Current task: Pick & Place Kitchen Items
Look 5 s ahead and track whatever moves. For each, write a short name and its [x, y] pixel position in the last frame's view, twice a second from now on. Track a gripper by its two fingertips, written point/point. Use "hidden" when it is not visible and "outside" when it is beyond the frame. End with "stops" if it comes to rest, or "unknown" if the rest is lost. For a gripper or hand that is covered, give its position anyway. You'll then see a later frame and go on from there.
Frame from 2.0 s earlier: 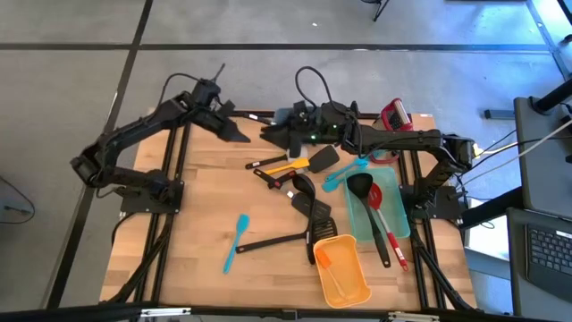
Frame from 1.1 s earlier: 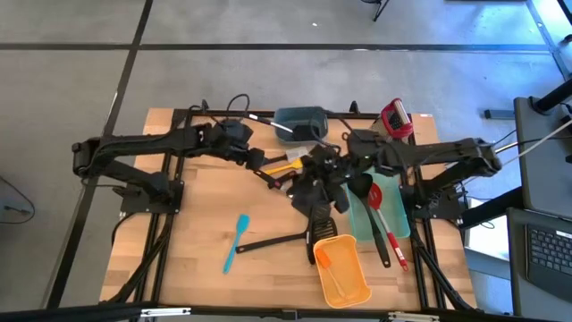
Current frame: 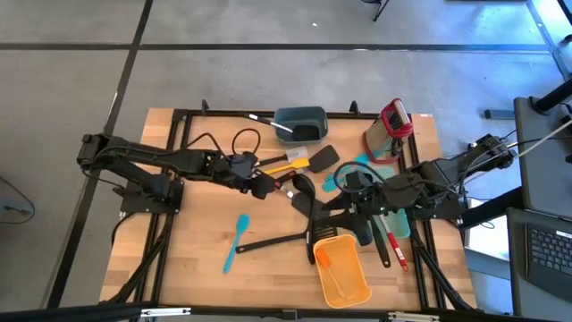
robot's left gripper: [265, 187]/[274, 190] [266, 188]/[275, 190] [267, 179]/[276, 182] [266, 175]/[276, 178] [264, 175]/[273, 178] [263, 176]/[273, 180] [263, 182]/[273, 187] [264, 186]/[274, 191] [265, 190]/[274, 197] [266, 193]/[274, 201] [267, 197]/[272, 204]
robot's right gripper: [323, 223]/[322, 211] [331, 212]/[331, 204] [358, 196]/[349, 195] [367, 212]/[357, 211] [361, 257]/[360, 253] [351, 251]/[351, 247] [343, 247]/[344, 244] [336, 247]/[337, 244] [340, 269]/[341, 267] [339, 298]/[340, 296] [321, 290]/[322, 288]

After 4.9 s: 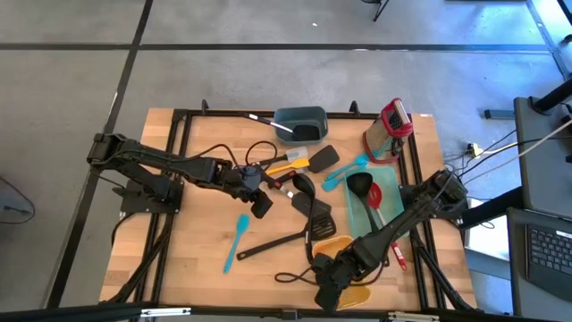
robot's left gripper: [267, 196]/[273, 203] [267, 195]/[272, 202] [266, 199]/[269, 205] [249, 224]/[251, 232] [237, 228]/[241, 237] [240, 252]/[246, 258] [235, 252]/[240, 255] [233, 238]/[241, 242] [236, 237]/[245, 241] [238, 238]/[241, 239] [240, 238]/[240, 238]
robot's right gripper: [326, 292]/[327, 290] [316, 285]/[317, 283] [314, 265]/[314, 262] [308, 228]/[309, 226] [291, 215]/[290, 213] [288, 227]/[286, 225] [287, 230]/[285, 228] [292, 216]/[291, 213] [291, 201]/[290, 198] [291, 205]/[290, 202] [291, 209]/[290, 207]

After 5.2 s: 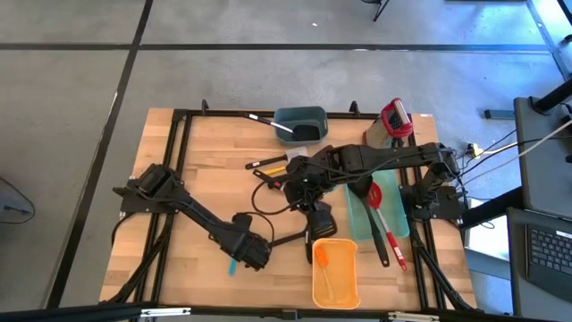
robot's left gripper: [243, 236]/[243, 236] [236, 234]/[236, 234] [234, 256]/[234, 256] [231, 273]/[231, 273] [227, 282]/[227, 282] [228, 281]/[228, 281] [227, 279]/[228, 279] [228, 265]/[228, 265] [229, 257]/[232, 257] [238, 260]/[248, 261] [234, 238]/[241, 238]
robot's right gripper: [291, 210]/[290, 208] [294, 211]/[292, 208] [273, 218]/[272, 216] [256, 233]/[254, 231] [243, 226]/[242, 224] [242, 223]/[242, 221] [248, 224]/[248, 222] [253, 227]/[252, 225] stops

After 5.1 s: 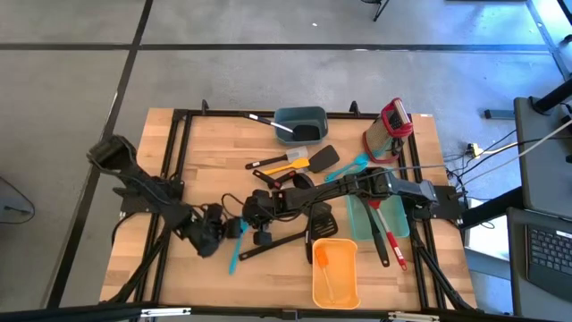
blue silicone spatula: [239, 243] [239, 243] [242, 244] [250, 244] [250, 242] [245, 238] [242, 228] [239, 227] [233, 218] [263, 227] [303, 242]
robot's left gripper: [236, 231]/[243, 230] [234, 225]/[241, 223] [243, 226]/[249, 224] [246, 228]/[246, 227] [242, 231]/[242, 231] [240, 222]/[240, 222] [236, 212]/[236, 212] [236, 211]/[236, 211] [227, 198]/[227, 198] [216, 178]/[216, 179] [216, 177]/[215, 178]
robot's right gripper: [254, 228]/[254, 226] [253, 228]/[253, 226] [253, 228]/[253, 226] [252, 226]/[252, 224] [252, 227]/[252, 225] [252, 229]/[253, 228] [241, 231]/[244, 228] [236, 232]/[238, 231] [230, 224]/[230, 224] [243, 229]/[243, 228] [301, 250]/[302, 250]

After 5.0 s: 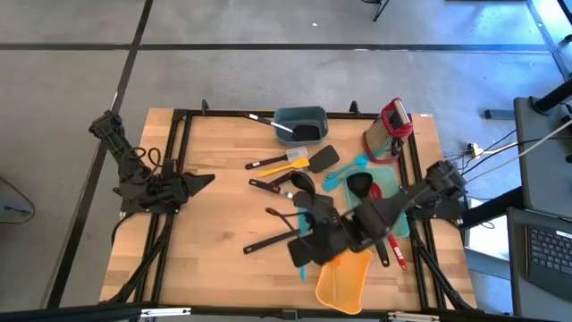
blue silicone spatula: [303, 242] [324, 270] [342, 281] [349, 273] [346, 276] [343, 278] [341, 281] [338, 279] stops
robot's right gripper: [301, 250]/[302, 250] [335, 278]/[336, 278] [335, 286]/[336, 286] [347, 278]/[348, 278] [344, 282]/[345, 282] [342, 280]/[343, 280] [342, 286]/[343, 286] [338, 279]/[341, 279] [332, 278]/[339, 279] [297, 272]/[302, 270] [276, 232]/[272, 222]

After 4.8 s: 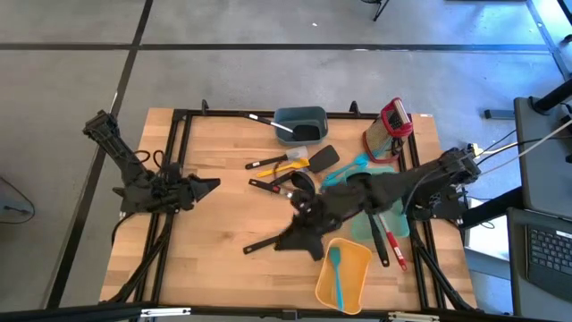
robot's left gripper: [221, 181]/[221, 183] [217, 174]/[213, 178] [232, 177]/[230, 182] [242, 172]/[242, 176] [252, 161]/[252, 164] [271, 160]/[272, 162] [282, 147]/[283, 149] [281, 156]/[282, 159] stops
robot's right gripper: [275, 250]/[275, 243] [273, 182]/[272, 173] [275, 201]/[271, 190] [271, 210]/[271, 199] [306, 195]/[305, 189] [318, 206]/[314, 202] [322, 213]/[317, 209] [314, 184]/[312, 184] [312, 180]/[310, 180] [309, 207]/[314, 209] [304, 213]/[311, 213]

